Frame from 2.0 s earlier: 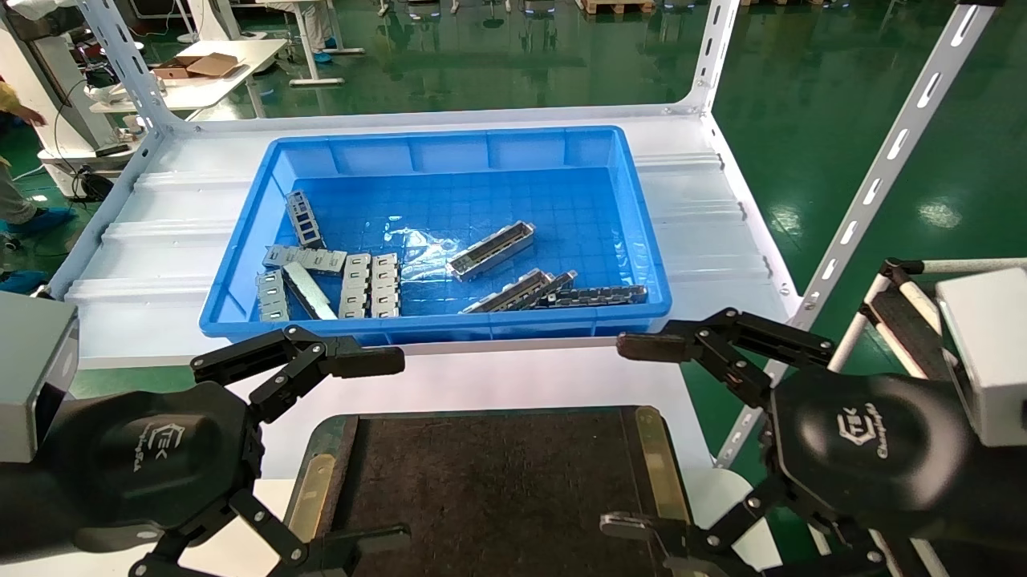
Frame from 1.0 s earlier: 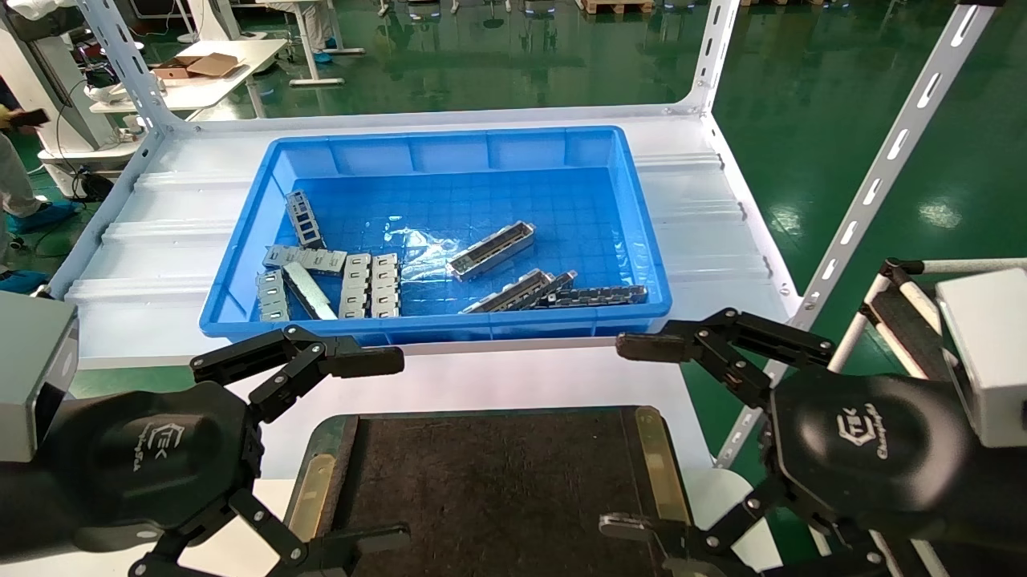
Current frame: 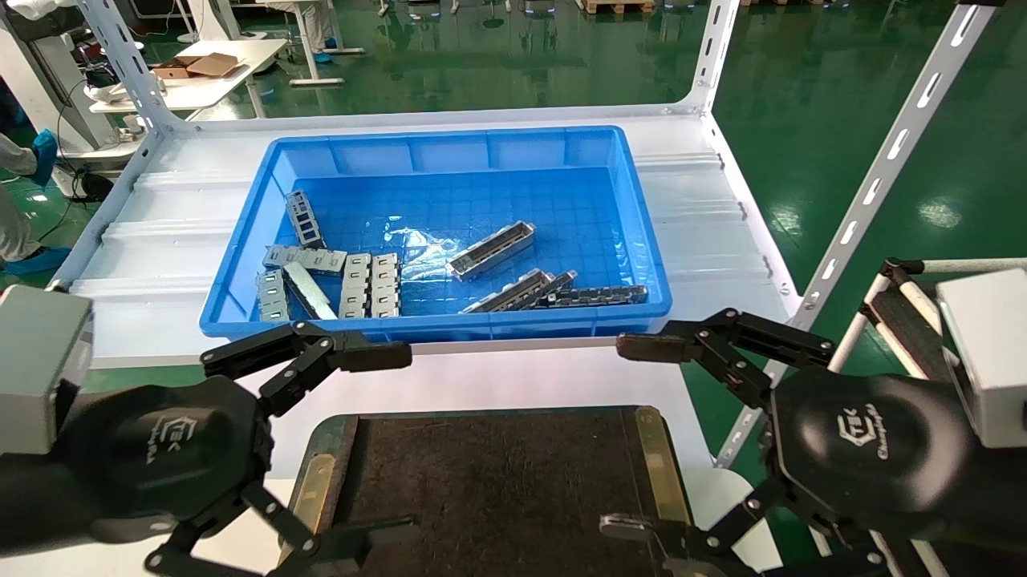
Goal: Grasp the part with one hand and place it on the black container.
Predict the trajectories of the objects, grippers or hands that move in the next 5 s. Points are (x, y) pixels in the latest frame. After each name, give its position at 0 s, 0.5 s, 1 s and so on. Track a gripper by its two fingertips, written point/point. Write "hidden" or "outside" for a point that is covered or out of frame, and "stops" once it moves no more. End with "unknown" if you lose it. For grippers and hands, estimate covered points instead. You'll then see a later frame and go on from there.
gray slotted metal part: (491, 250) (491, 250) (491, 250) (491, 250) (491, 250) (491, 250) (491, 250) (491, 250) (494, 241) (519, 215) (544, 254)
robot's left gripper: (407, 498)/(401, 365) (466, 401)/(443, 307) (506, 286)/(471, 225) (522, 246)/(483, 198) (522, 248)/(482, 207) (515, 257)/(475, 219) (503, 260)/(464, 227) (491, 260)/(465, 239) (486, 247)/(474, 237) (509, 221)/(499, 211) (522, 257)/(514, 244)
robot's right gripper: (668, 511)/(669, 371) (668, 511)/(670, 371) (668, 511)/(670, 371) (668, 511)/(670, 371) (668, 511)/(670, 371) (668, 511)/(670, 371) (664, 505)/(666, 374) (650, 479)/(653, 390) (641, 448)/(642, 415) (640, 435)/(640, 427) (640, 434)/(640, 427)

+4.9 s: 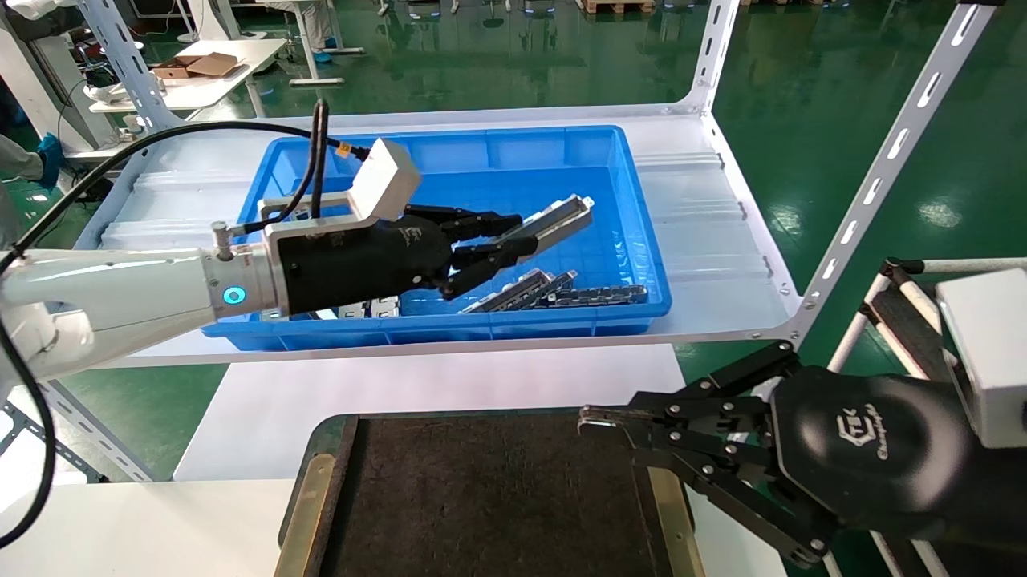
gray slotted metal part: (541, 231) (557, 346) (547, 399) (537, 452) (528, 491) (521, 479) (514, 467) stops
robot's left gripper: (521, 243)/(512, 231) (530, 352)/(524, 336) (546, 510)/(540, 494) (529, 540)/(519, 530) (527, 503)/(515, 498) (525, 474)/(514, 472) (514, 463)/(502, 463) (508, 466)/(497, 466) (513, 467)/(498, 467) (527, 458)/(499, 455) (534, 480)/(491, 462)
robot's right gripper: (640, 434)/(640, 427) (640, 434)/(640, 427) (640, 434)/(640, 427) (640, 434)/(640, 427) (640, 434)/(640, 427) (640, 434)/(640, 427) (640, 434)/(640, 427) (640, 434)/(640, 427) (640, 437)/(641, 425) (642, 456)/(644, 408) (655, 489)/(657, 384)

